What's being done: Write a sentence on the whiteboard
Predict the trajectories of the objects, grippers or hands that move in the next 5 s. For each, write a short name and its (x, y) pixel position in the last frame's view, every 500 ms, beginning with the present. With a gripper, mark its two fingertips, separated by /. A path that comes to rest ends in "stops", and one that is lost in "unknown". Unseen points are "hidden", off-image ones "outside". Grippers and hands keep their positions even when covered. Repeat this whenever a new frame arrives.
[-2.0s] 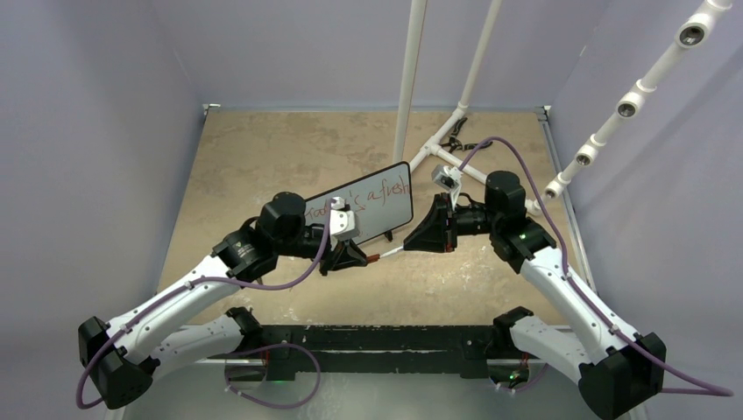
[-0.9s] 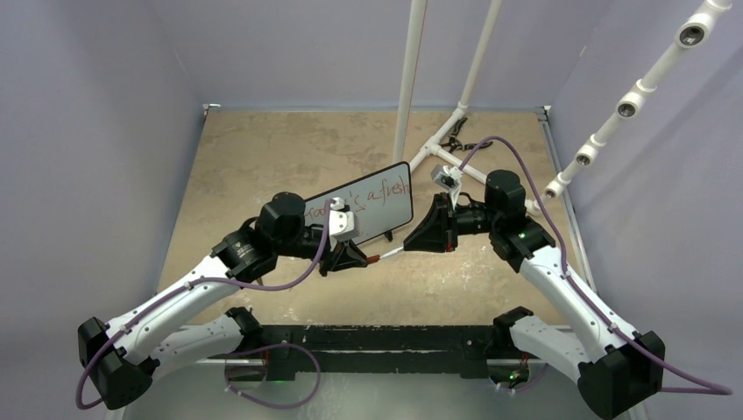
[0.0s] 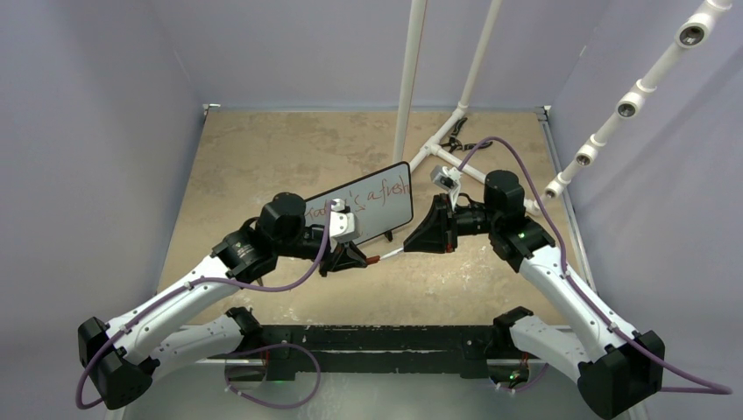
white marker pen: (401, 249) (402, 254) (402, 247) (402, 245) (399, 248) (399, 248) (398, 248) (398, 248) (398, 248) (419, 215) (429, 210)
robot's left gripper: (367, 259)/(367, 261) (366, 259)/(366, 261) (365, 257)/(365, 260) (364, 257)/(365, 260) (364, 257)/(365, 260) (365, 257)/(365, 260) (365, 258)/(365, 261) (365, 259)/(365, 262) (364, 258)/(365, 261) (363, 253)/(365, 255) (368, 279)/(370, 280)
robot's right gripper: (403, 248)/(403, 246) (404, 250)/(403, 248) (404, 242)/(404, 241) (404, 240)/(405, 238) (404, 242)/(404, 241) (403, 243)/(403, 241) (402, 244)/(402, 242) (401, 244)/(401, 242) (401, 242)/(401, 240) (420, 212)/(421, 210) (434, 207)/(436, 206)

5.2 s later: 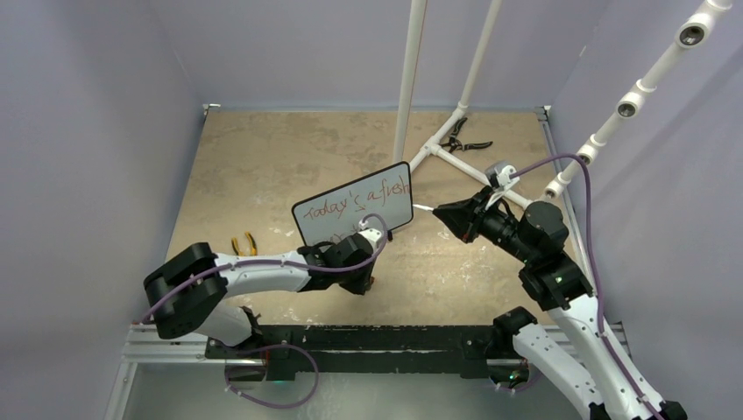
white marker pen: (433, 209) (434, 209) (438, 208) (415, 249) (411, 263) stops
red marker cap: (369, 282) hidden hidden (376, 253) (377, 274) stops
robot's left gripper: (366, 284)/(369, 285) (367, 277)/(377, 282) (363, 280)/(365, 281) (380, 251)/(381, 253) (381, 274)/(381, 277) stops
robot's right gripper: (435, 207)/(437, 206) (436, 206)/(438, 205) (439, 205)/(441, 204) (420, 243)/(420, 241) (416, 258)/(416, 256) stops

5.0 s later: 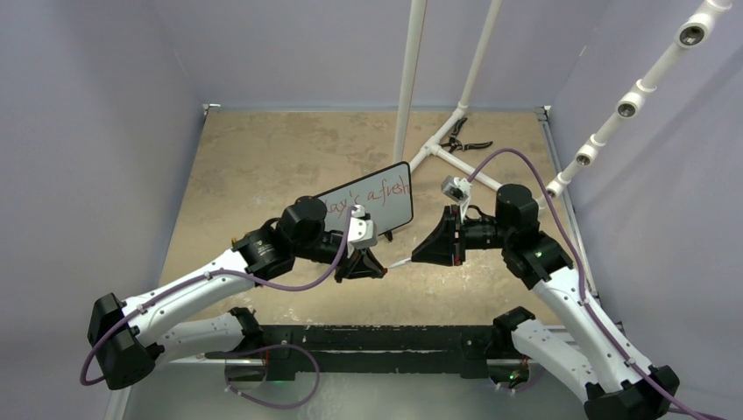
white marker pen: (406, 261) (406, 260) (406, 259) (406, 258) (406, 257) (402, 261) (397, 266) (396, 271) (396, 270) (394, 266) (388, 266)
red marker cap: (380, 271) (380, 271) (380, 269) (381, 268) (381, 265) (378, 271) (375, 278) (371, 283) (372, 281) stops
robot's left gripper: (384, 270)/(384, 273) (384, 269)/(384, 271) (384, 269)/(384, 271) (385, 268)/(385, 270) (387, 262)/(387, 265) (388, 262)/(388, 264) (380, 273)/(381, 275) (379, 261)/(382, 282) (373, 263)/(378, 292) (374, 282)/(375, 285) (371, 286)/(372, 289)
robot's right gripper: (412, 255)/(412, 253) (411, 255)/(411, 253) (410, 254)/(410, 252) (409, 253)/(409, 251) (409, 252)/(409, 250) (404, 252)/(404, 251) (392, 266)/(392, 264) (390, 270)/(389, 269) (390, 269)/(390, 268) (390, 264)/(389, 262) (383, 267)/(383, 266)

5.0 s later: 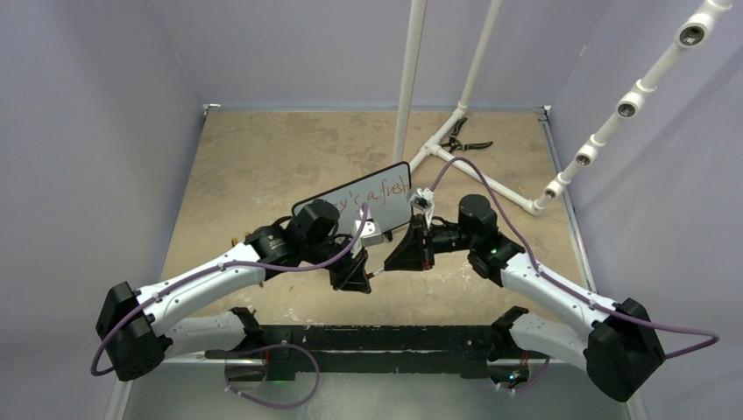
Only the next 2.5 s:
white marker pen: (389, 266) (381, 273) (395, 258) (409, 273) stops
red marker cap: (367, 278) (360, 285) (372, 266) (385, 274) stops
robot's left gripper: (371, 285)/(372, 289) (364, 293)/(365, 296) (375, 238)/(382, 257) (354, 182)/(372, 201) (251, 146)/(285, 143) (214, 176)/(253, 166)
robot's right gripper: (383, 267)/(383, 265) (374, 275)/(374, 273) (388, 258)/(390, 257) (400, 246)/(426, 245) (447, 185)/(479, 192) (471, 168)/(507, 170)

